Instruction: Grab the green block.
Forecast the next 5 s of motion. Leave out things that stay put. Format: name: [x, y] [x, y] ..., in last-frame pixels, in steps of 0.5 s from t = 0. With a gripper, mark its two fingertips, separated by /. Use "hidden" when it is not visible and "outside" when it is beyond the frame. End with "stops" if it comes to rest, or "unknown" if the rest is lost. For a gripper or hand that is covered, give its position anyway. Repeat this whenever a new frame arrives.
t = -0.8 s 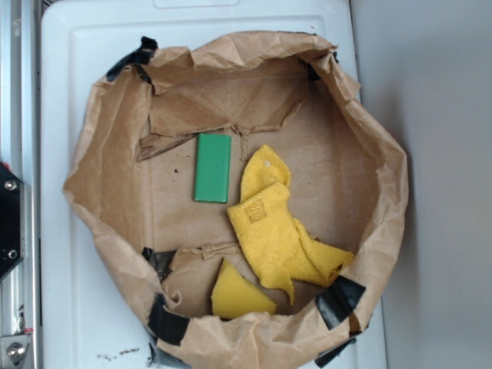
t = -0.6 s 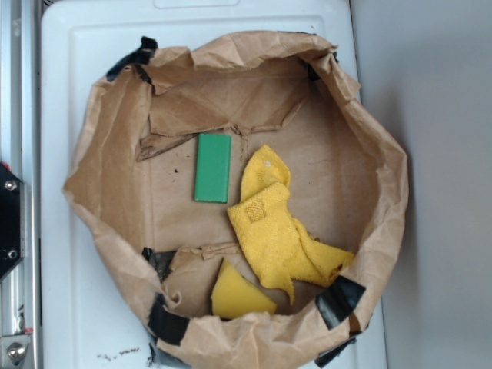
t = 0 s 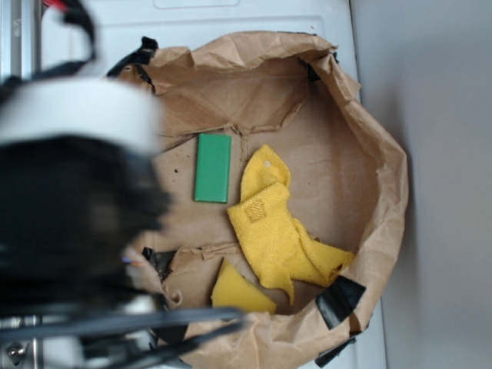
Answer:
robot's right gripper: [101, 175]/[131, 287] [155, 172]/[189, 278] [201, 180]/[271, 235] [220, 176]/[291, 220] [216, 168]/[285, 204] [208, 170]/[268, 201] [232, 192]/[284, 223] [242, 209]/[279, 228] [230, 197]/[258, 210] [192, 166]/[256, 198] [183, 146]/[247, 178]

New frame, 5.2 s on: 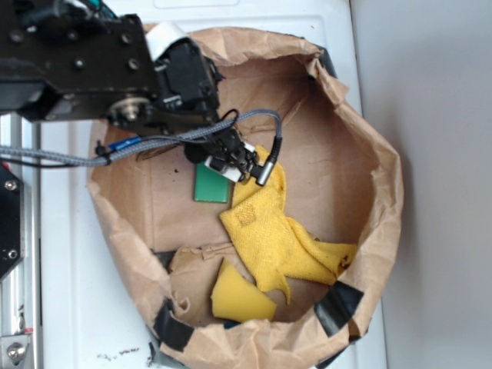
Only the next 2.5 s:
green block: [212, 168] hidden hidden [247, 172] [241, 171] [238, 168]
yellow cloth: [274, 232] [276, 233] [280, 238] [285, 245] [281, 247] [269, 251]
yellow sponge piece: [238, 297] [238, 297] [238, 297] [240, 298] [238, 298] [228, 301]
robot's right gripper: [178, 133]/[242, 163] [182, 150]/[242, 181] [206, 181]/[263, 212] [216, 189]/[271, 217] [215, 196]/[259, 219] [204, 187]/[252, 214]

